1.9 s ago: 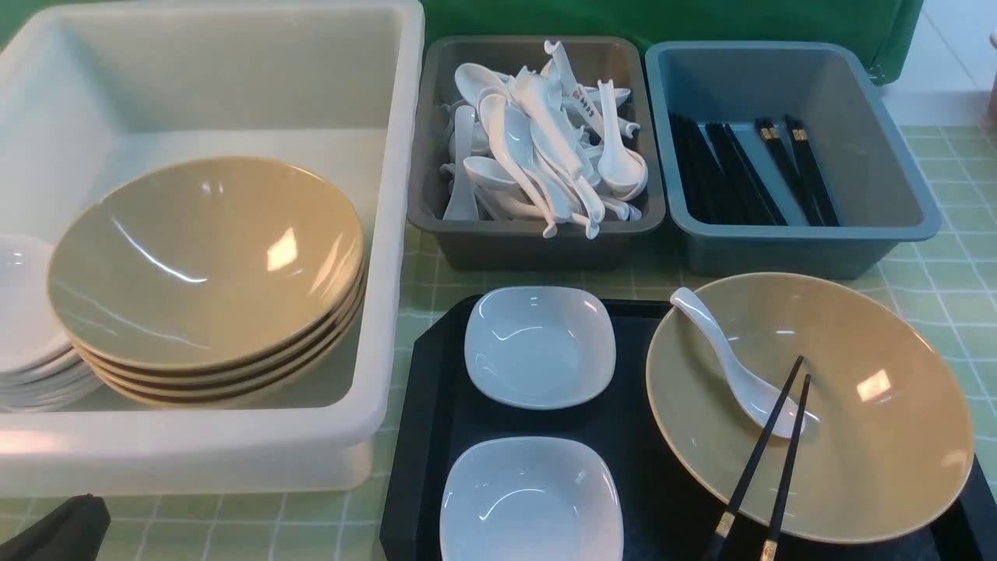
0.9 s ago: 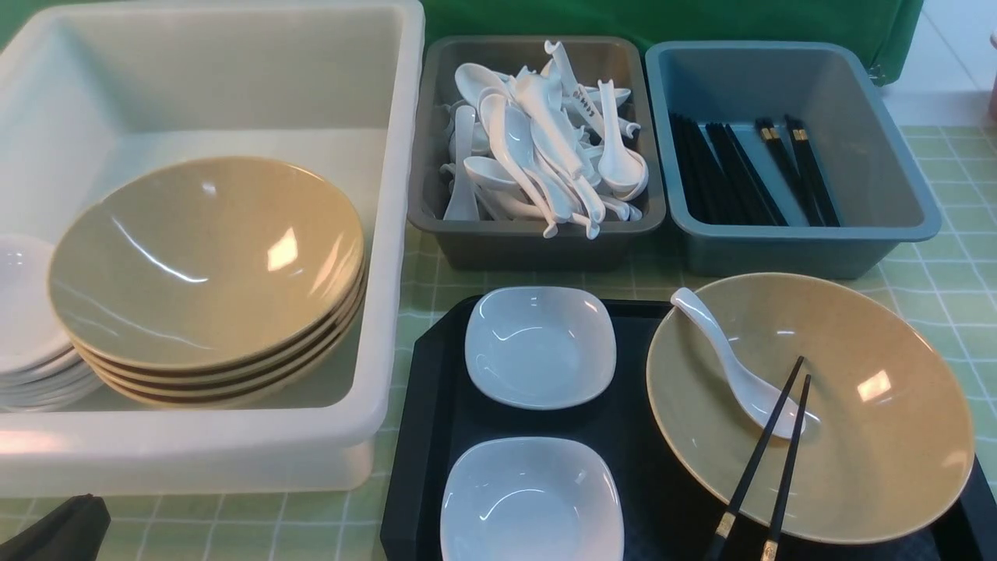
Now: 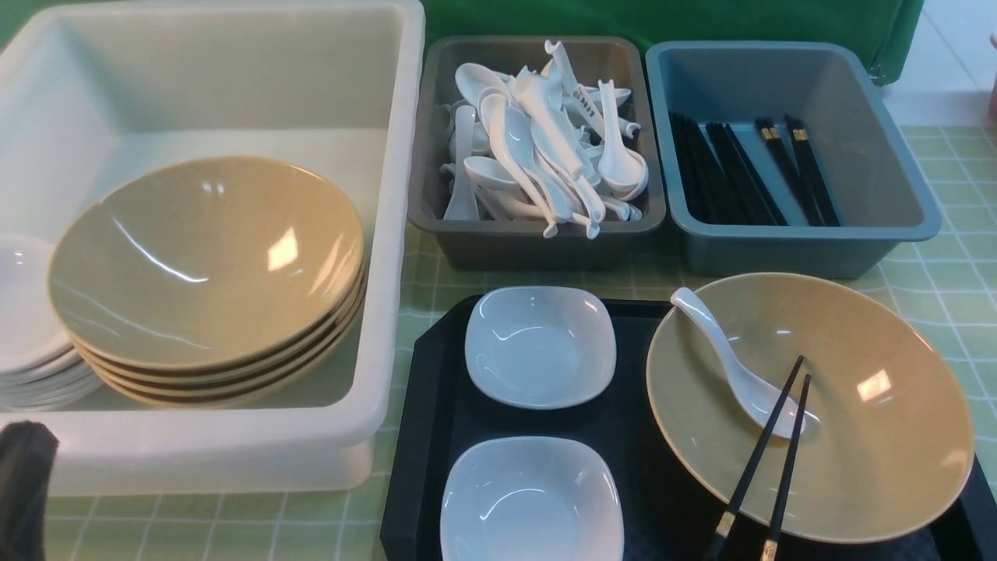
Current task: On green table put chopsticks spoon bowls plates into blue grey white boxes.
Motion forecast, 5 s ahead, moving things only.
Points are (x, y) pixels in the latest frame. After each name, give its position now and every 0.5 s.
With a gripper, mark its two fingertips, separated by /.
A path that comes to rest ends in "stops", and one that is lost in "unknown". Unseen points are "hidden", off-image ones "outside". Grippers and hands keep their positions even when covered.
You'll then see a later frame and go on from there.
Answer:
black chopstick with gold band: (752, 461) (752, 461) (752, 461) (752, 461) (752, 461) (752, 461) (755, 461) (770, 461) (785, 461) (810, 457) (807, 275)
black chopstick with gold band: (787, 474) (787, 474) (787, 474) (787, 474) (787, 474) (787, 474) (788, 474) (795, 474) (803, 474) (824, 466) (817, 288)
robot's left gripper: (44, 440)/(44, 440) outside outside (167, 232)/(167, 232) (298, 317)/(298, 318) (297, 334)/(297, 334) (297, 334)/(297, 334) (297, 329)/(297, 329) (298, 318)/(298, 318) (298, 315)/(298, 315) (298, 303)/(298, 303)
robot's right gripper: outside outside outside (973, 344)/outside (798, 411)/(835, 402) (762, 398)/(812, 422) (740, 393)/(795, 422) (751, 403)/(771, 412) (758, 398)/(765, 401) (775, 376)/(782, 378) (811, 300)/(819, 303)

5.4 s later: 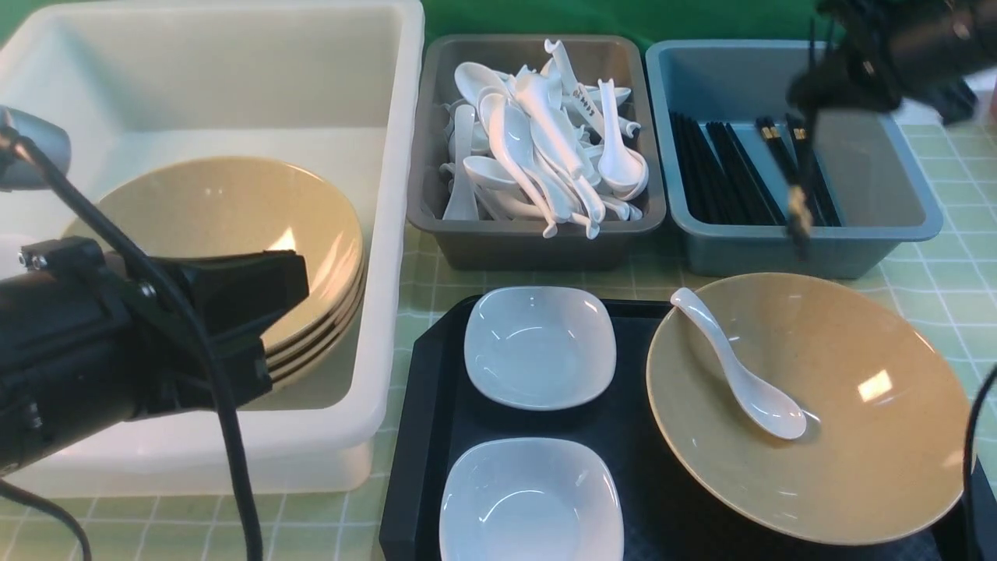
black chopstick with gold band: (805, 129) (748, 154) (737, 174) stops
black chopstick with gold band: (812, 145) (753, 167) (744, 179) stops
white soup spoon: (745, 372) (745, 372) (745, 372) (745, 372) (741, 367) (746, 326) (656, 187) (585, 98) (580, 112) stops
robot's left gripper: (297, 271)/(297, 271) (297, 270)/(297, 270) (298, 290)/(298, 290) (291, 354)/(291, 354) (285, 328)/(285, 328) (294, 332)/(294, 332) (296, 332)/(296, 332) (293, 365)/(293, 365) (316, 391)/(316, 391) (399, 433)/(399, 433) (562, 345)/(591, 360)
robot's right gripper: (808, 65)/(813, 69) (758, 94)/(765, 100) (758, 24)/(805, 45) (731, 215)/(786, 189) (711, 353)/(758, 320) (722, 360)/(749, 340) (617, 71)/(649, 70) (564, 95)/(597, 100) outside (772, 147)/(837, 116) (937, 442)/(958, 426)

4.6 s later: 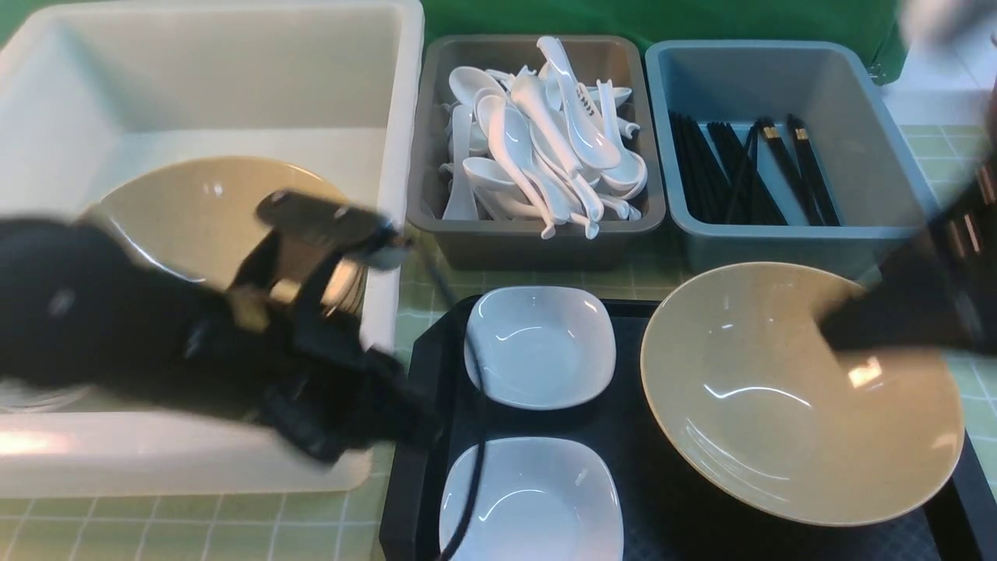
large tan bowl: (802, 393) (802, 393) (802, 393) (760, 311) (538, 226) (216, 198) (186, 242) (202, 249) stops
robot's left gripper: (421, 414)/(422, 414) (598, 335)/(643, 356) (658, 342)/(706, 354) (694, 335)/(696, 336) (414, 70)/(416, 70) (20, 210)/(23, 208) (46, 262)/(60, 253) outside/(68, 256) (158, 187)/(251, 209) (342, 293)/(383, 336) (351, 309)/(382, 340)
robot's right gripper: (813, 265)/(876, 225) (958, 429)/(964, 425) (980, 428)/(983, 426) (976, 397)/(979, 394) (865, 185)/(867, 181) (566, 245)/(567, 239) (572, 257)/(575, 249) (631, 314)/(639, 309) (722, 293)/(734, 296) (667, 299)/(698, 320) (623, 339)/(651, 362)

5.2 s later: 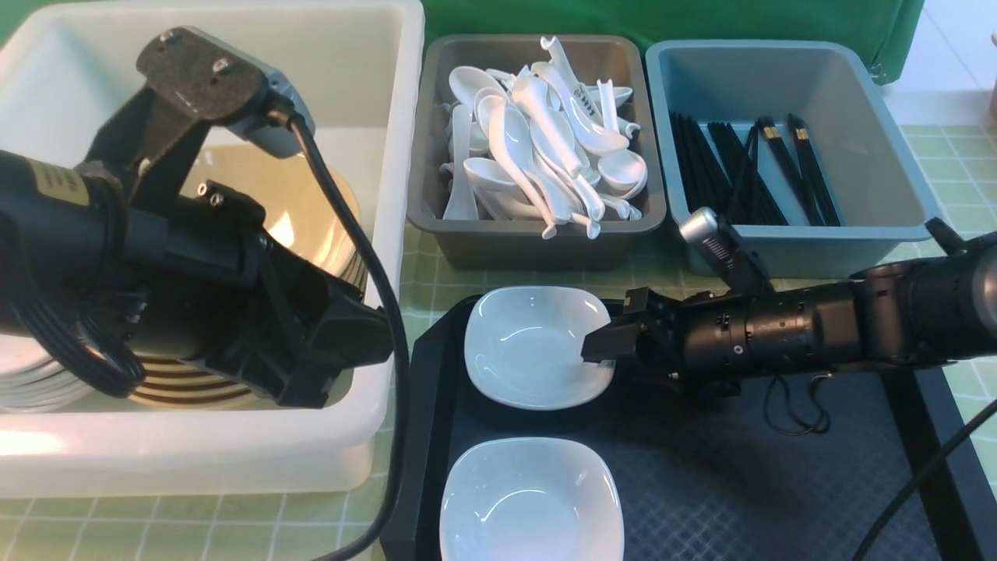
small white square dish: (541, 347) (553, 324) (683, 412) (762, 466) (766, 468) (769, 467) (770, 469) (770, 469) (770, 469) (748, 408) (305, 246)
robot's left gripper: (354, 308)/(385, 338) (354, 309)/(385, 339) (354, 308)/(385, 339) (356, 294)/(387, 324) (359, 293)/(391, 323) (372, 295)/(404, 321) (475, 329)/(506, 350) (609, 368)/(657, 410) (708, 423)/(737, 452) (728, 365)/(730, 366) (326, 50)/(328, 50)
robot's right gripper: (607, 347)/(634, 369) (627, 329)/(630, 331) (817, 338)/(821, 341) (855, 456)/(862, 459) (835, 429)/(886, 446) (893, 375)/(965, 364) (952, 464)/(970, 443) outside (995, 453)/outside (985, 435)/(988, 433) (765, 253)/(767, 248)

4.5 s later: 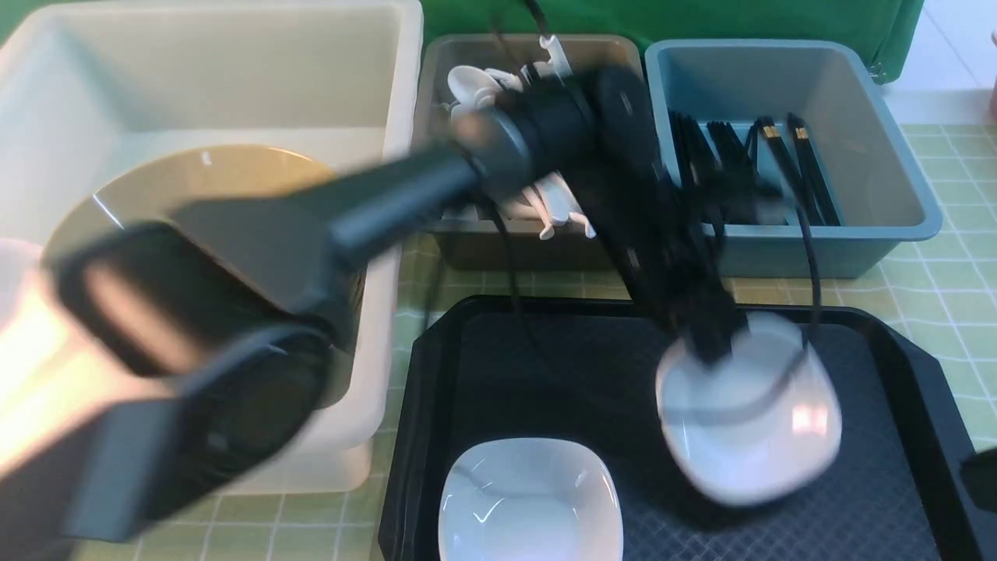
small white square dish: (748, 408) (305, 246) (30, 183) (9, 269) (5, 303) (8, 302) (8, 302) (8, 302) hidden hidden hidden
small white square dish: (531, 511) (531, 511) (531, 511) (531, 511) (531, 511) (531, 511) (531, 511) (530, 506) (529, 488) (539, 503) (545, 519)
robot's left gripper: (728, 365)/(730, 366) (326, 50)/(328, 50) outside outside outside outside (384, 293)/(432, 347) (516, 406)/(530, 448) (521, 452)/(528, 473) (534, 463)/(535, 465) (546, 399)/(547, 400)
robot's right gripper: (985, 435)/(988, 433) (765, 253)/(767, 248) (354, 372)/(357, 364) (348, 381)/(351, 372) (339, 363)/(342, 353) (474, 206)/(481, 198) (675, 341)/(680, 326) (692, 363)/(698, 346) (693, 370)/(700, 350) stops

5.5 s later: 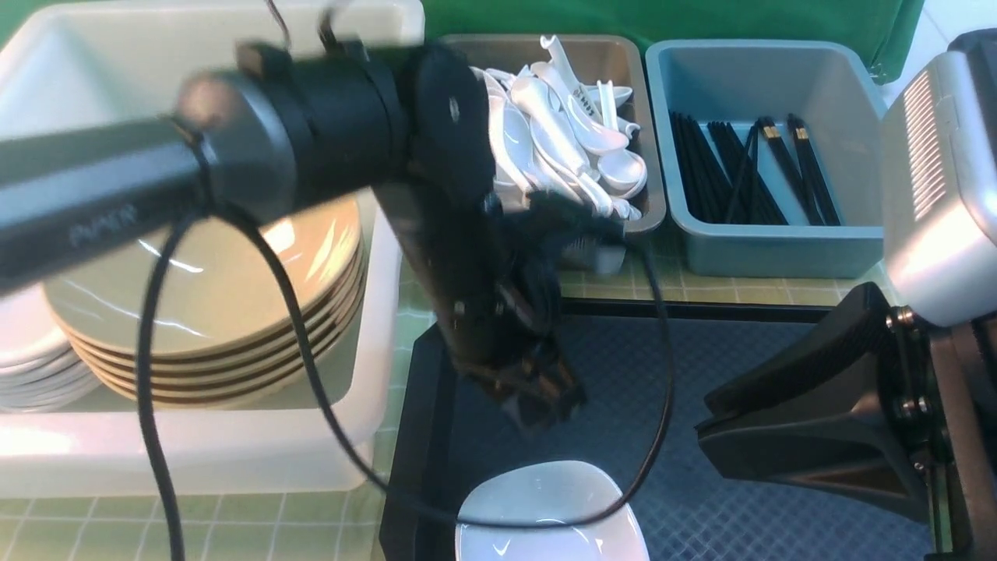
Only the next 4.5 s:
small white square dish: (551, 535) (556, 527) (564, 547) (606, 559) (403, 424) (115, 335) (3, 298) stops
black serving tray: (685, 460) (685, 460) (685, 460) (671, 475) stops
robot's left gripper: (541, 427)/(544, 430) (532, 484)/(562, 530) (533, 495)/(561, 541) outside (292, 195)/(294, 195) outside outside outside (253, 266)/(308, 276) outside
robot's right gripper: (700, 382)/(709, 356) (702, 391)/(713, 363) (707, 409)/(718, 378) (707, 412)/(719, 379) (689, 378)/(703, 345) (679, 355)/(693, 321) (686, 384)/(698, 343) (743, 259)/(765, 229) (932, 243)/(964, 232) outside

